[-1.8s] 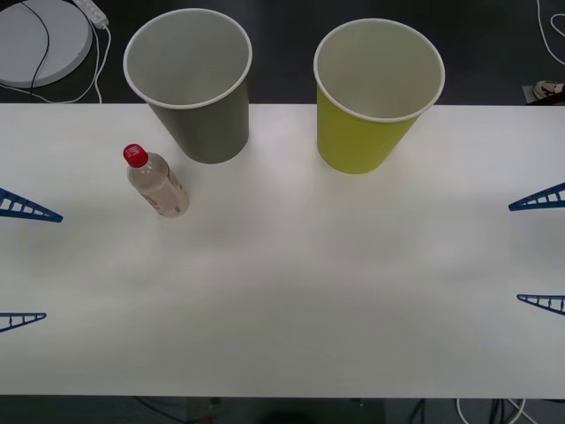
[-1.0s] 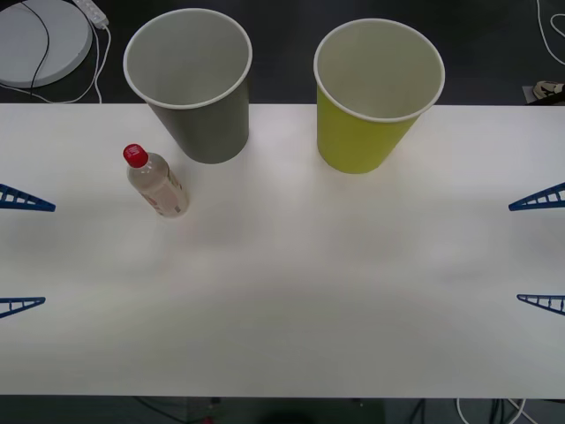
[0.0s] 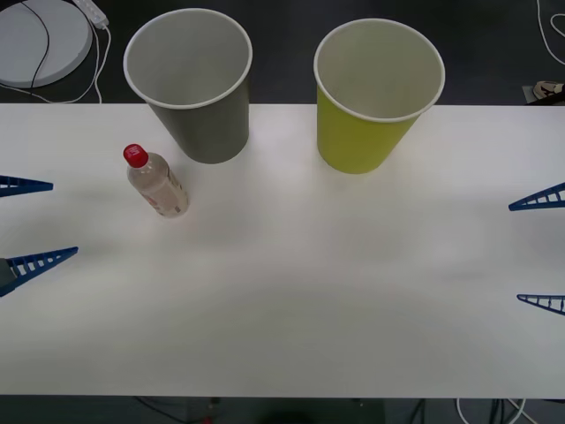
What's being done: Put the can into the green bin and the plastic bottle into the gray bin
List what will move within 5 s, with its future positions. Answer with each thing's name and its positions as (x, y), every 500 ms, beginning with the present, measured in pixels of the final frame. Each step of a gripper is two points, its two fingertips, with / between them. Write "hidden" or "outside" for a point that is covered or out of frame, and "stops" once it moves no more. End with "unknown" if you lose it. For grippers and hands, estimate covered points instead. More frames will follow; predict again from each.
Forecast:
robot's left gripper: (76, 248)/(54, 190) (87, 236)/(53, 186) (122, 224)/(85, 182) (146, 217)/(105, 179) (158, 209)/(116, 175) (170, 203)/(128, 172) (181, 194)/(138, 165) (187, 188)/(145, 160) (190, 185)/(147, 157) (187, 184)/(158, 162) (178, 177)/(168, 169)

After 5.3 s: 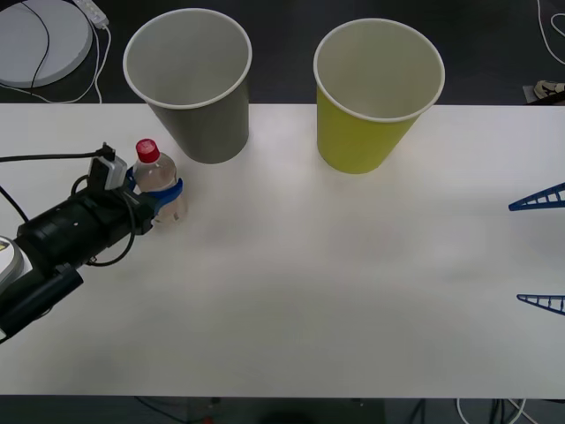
plastic bottle with red cap: (160, 184) (147, 187) (131, 181) (115, 174) (99, 168) (77, 145) (60, 117) (48, 90) (53, 65) (58, 35) (80, 14)
robot's left gripper: (178, 177)/(168, 170) (169, 181)/(158, 173) (163, 180)/(152, 172) (142, 174)/(133, 165) (126, 164)/(116, 155) (105, 142)/(94, 132) (92, 117)/(80, 106) (81, 94)/(70, 82) (88, 70)/(79, 59) (86, 43)/(78, 31) (116, 11)/outside

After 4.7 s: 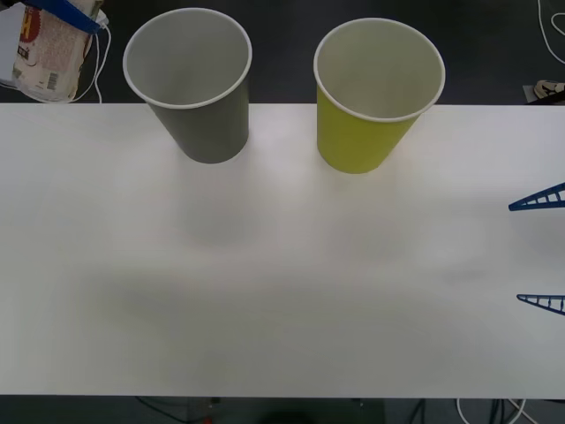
plastic bottle with red cap: (60, 19) (98, 10) (137, 0) (152, 4) (167, 7) (181, 28) (195, 59) (209, 90) stops
robot's left gripper: (97, 24)/(88, 12) (134, 2)/outside outside outside (204, 9)/outside (206, 15)/outside (215, 28)/outside (217, 29)/outside (197, 51)/(173, 1) (169, 83)/(149, 31) (145, 128)/(132, 71)

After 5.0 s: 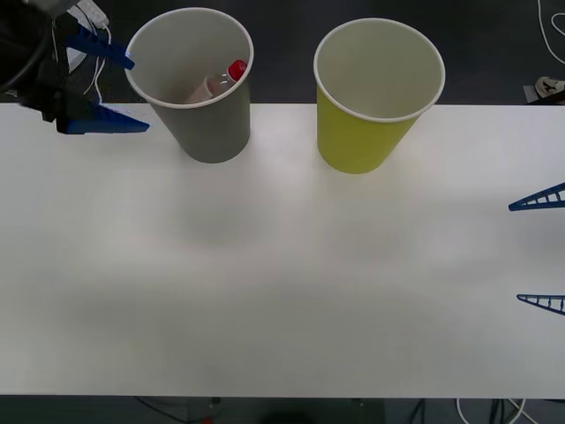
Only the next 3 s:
robot's left gripper: (145, 128)/(132, 71) (129, 171)/(126, 110) (121, 210)/(123, 144) (108, 243)/(113, 173) (100, 259)/(108, 189) (98, 268)/(107, 197) (97, 269)/(106, 197)

